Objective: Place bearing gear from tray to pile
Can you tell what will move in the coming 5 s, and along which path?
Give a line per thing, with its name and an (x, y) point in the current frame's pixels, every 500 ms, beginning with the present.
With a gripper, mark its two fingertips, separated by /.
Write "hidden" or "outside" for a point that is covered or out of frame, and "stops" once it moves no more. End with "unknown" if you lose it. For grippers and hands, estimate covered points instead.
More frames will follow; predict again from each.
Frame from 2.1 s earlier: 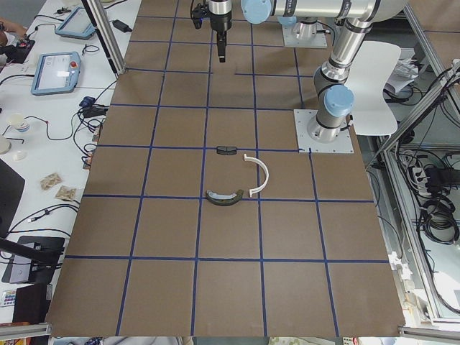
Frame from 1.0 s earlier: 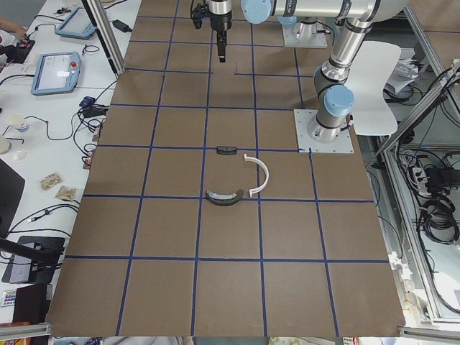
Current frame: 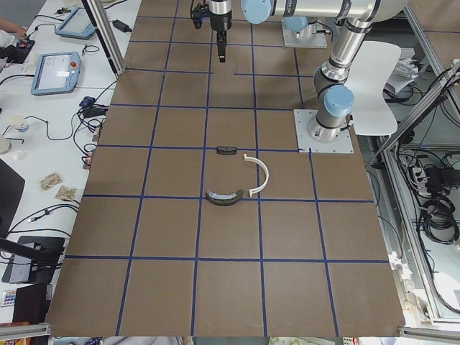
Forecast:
small black bearing gear: hidden hidden hidden (203, 63) (206, 71) stops
robot's left gripper: (223, 63)/(223, 48) (223, 63)/(223, 48) (223, 63)/(223, 48) (222, 62)/(223, 48) (222, 63)/(223, 48) (223, 63)/(223, 49) (210, 64)/(211, 49) (202, 66)/(204, 52) (200, 73)/(202, 61) (204, 78)/(206, 67) (208, 79)/(209, 70)
robot's right gripper: outside outside (199, 22)/(197, 20) (203, 58)/(203, 56) (209, 72)/(209, 69) (205, 50)/(204, 40) (212, 6)/outside outside outside outside outside

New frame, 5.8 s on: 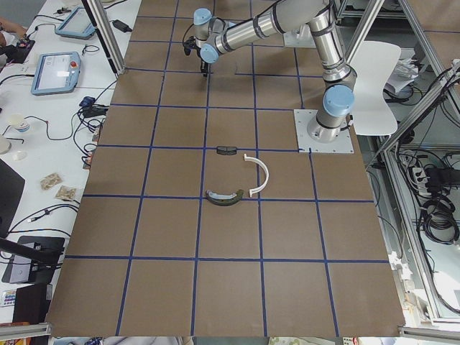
small black bearing gear: (206, 75) (195, 89) (202, 125) (212, 164) (219, 173) stops
small black bearing gear: hidden hidden hidden (201, 12) (209, 48) (213, 64) (213, 69) (212, 71) stops
robot's left gripper: (205, 76)/(206, 73) (197, 85)/(198, 81) (201, 135)/(202, 131) (215, 163)/(216, 159) (223, 173)/(224, 168) (213, 172)/(215, 158) (199, 149)/(203, 134) (196, 117)/(198, 103) (202, 85)/(200, 73) (207, 76)/(205, 65) (216, 77)/(215, 67)
robot's right gripper: outside outside outside (202, 8)/(202, 6) (209, 44)/(209, 42) (214, 69)/(215, 66) (208, 67)/(210, 62) (204, 25)/(205, 16) outside outside outside

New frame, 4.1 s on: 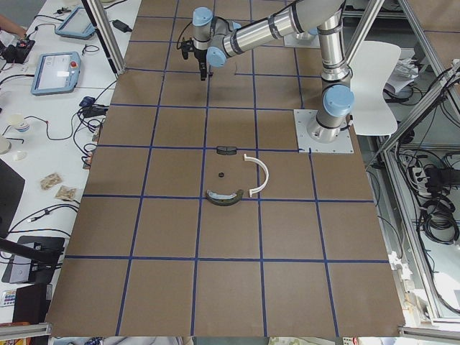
small black bearing gear: (211, 74) (211, 74) (211, 74) (211, 74) (211, 74) (210, 74) (209, 74) (211, 97) (214, 122) (216, 146) (227, 168)
robot's left gripper: (203, 82)/(201, 70) (210, 76)/(208, 65) (216, 77)/(215, 68) (213, 76)/(212, 68) (212, 77)/(212, 69) (213, 76)/(212, 72) (211, 76)/(210, 73) (203, 83)/(203, 80) (204, 118)/(205, 114) (218, 150)/(219, 146) (230, 170)/(231, 165)

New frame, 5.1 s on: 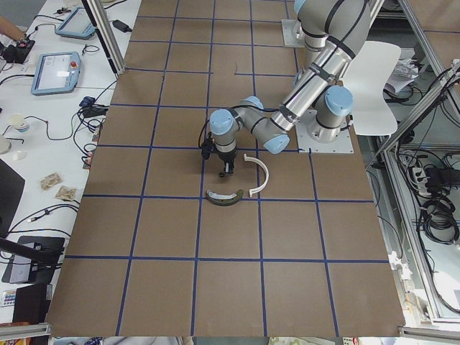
robot's left gripper: (231, 172)/(232, 167) (230, 172)/(230, 167) (224, 171)/(225, 166) (223, 170)/(223, 165) (220, 172)/(222, 163) (200, 141)/(203, 127) (201, 76)/(201, 63) (222, 53)/(221, 39) stops

